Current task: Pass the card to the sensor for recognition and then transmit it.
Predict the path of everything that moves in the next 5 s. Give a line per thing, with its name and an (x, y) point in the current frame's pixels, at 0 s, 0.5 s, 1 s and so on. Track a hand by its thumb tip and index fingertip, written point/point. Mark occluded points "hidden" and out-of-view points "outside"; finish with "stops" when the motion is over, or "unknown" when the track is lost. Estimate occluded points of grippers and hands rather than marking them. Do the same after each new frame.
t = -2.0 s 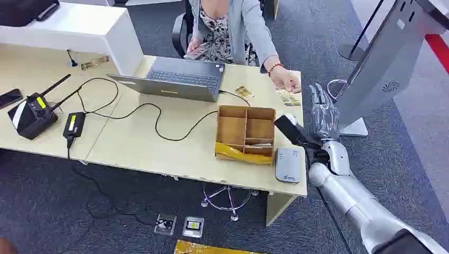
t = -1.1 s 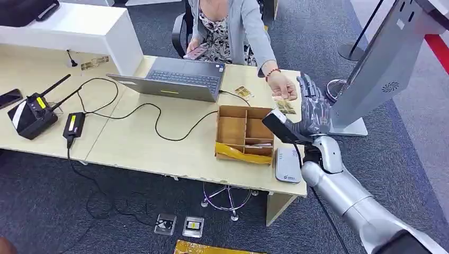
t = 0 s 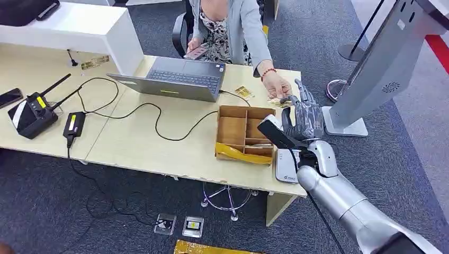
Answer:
yellow picture card: (280, 102) (282, 110) (292, 131) (290, 146) (284, 152) (288, 154) (294, 155) (293, 148) (286, 129) (279, 111) (272, 100)
robot hand: (286, 109)/(282, 100) (287, 110)/(281, 108) (298, 130)/(293, 126) (297, 142)/(292, 139) (290, 147)/(285, 145) (296, 152)/(290, 150) (302, 155)/(296, 152) (300, 147)/(295, 145) (294, 127)/(288, 124) (287, 106)/(281, 103) (279, 97)/(276, 91)
human hand on the right: (279, 97)/(285, 99) (268, 107)/(272, 114) (223, 65)/(220, 72) (200, 49)/(195, 57) (199, 49)/(193, 57) (199, 50)/(193, 58) (199, 50)/(193, 58) (206, 52)/(202, 60) (226, 57)/(225, 66) (245, 62)/(248, 71) (262, 78)/(272, 87)

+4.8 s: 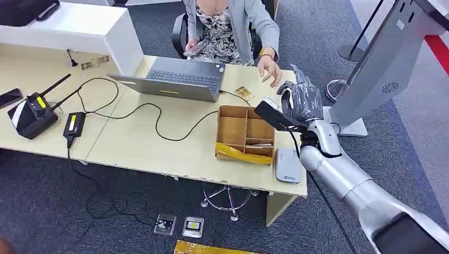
yellow picture card: (274, 102) (270, 97) (268, 92) (270, 88) stops
robot hand: (284, 94)/(278, 93) (272, 100)/(274, 88) (263, 108)/(272, 87) (265, 121)/(279, 98) (266, 135)/(284, 108) (264, 153)/(281, 118) (255, 166)/(267, 131) (244, 165)/(254, 130) (243, 161)/(252, 127) (247, 160)/(257, 126) (252, 158)/(261, 126)
human hand on the right: (261, 75)/(272, 86) (263, 83)/(272, 87) (264, 86)/(271, 86) (258, 72)/(264, 73) (235, 58)/(237, 62) (196, 47)/(191, 56) (196, 50)/(191, 58) stops

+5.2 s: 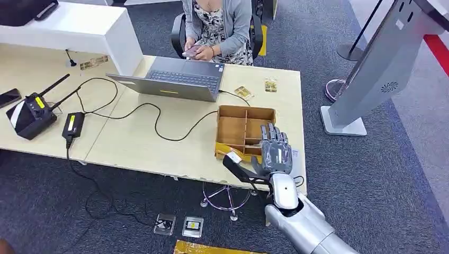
pale picture card: (260, 146) (260, 146) (260, 146) hidden hidden hidden hidden (257, 82) (254, 83) hidden hidden
robot hand: (253, 158)/(263, 126) (252, 159)/(261, 128) (250, 162)/(258, 131) (246, 163)/(253, 131) (250, 154)/(249, 149) (251, 154)/(249, 149) (257, 124)/(257, 117) (259, 86)/(259, 78) (256, 79)/(257, 71) (248, 84)/(252, 60) (231, 96)/(237, 62)
human hand on the right: (196, 51)/(192, 58) (197, 51)/(192, 58) (197, 51)/(192, 58) (197, 51)/(192, 58) (196, 51)/(192, 58) (197, 51)/(192, 58) (197, 51)/(192, 58) (198, 49)/(193, 58) (238, 69)/(241, 72) (249, 70)/(255, 74) (255, 72)/(262, 74)

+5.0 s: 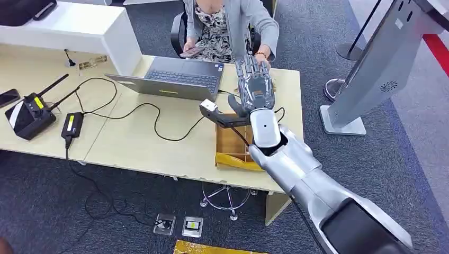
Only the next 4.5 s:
robot hand: (231, 96)/(237, 62) (261, 68)/(286, 45) (363, 76)/(393, 72) outside outside outside outside outside outside outside
human hand on the right: (255, 72)/(262, 74) (256, 69)/(261, 74) (255, 73)/(257, 78) (254, 73)/(256, 78) (254, 73)/(256, 78) (253, 73)/(257, 78) (253, 73)/(259, 79) (210, 52)/(206, 60) (205, 50)/(200, 59) (200, 48)/(194, 58)

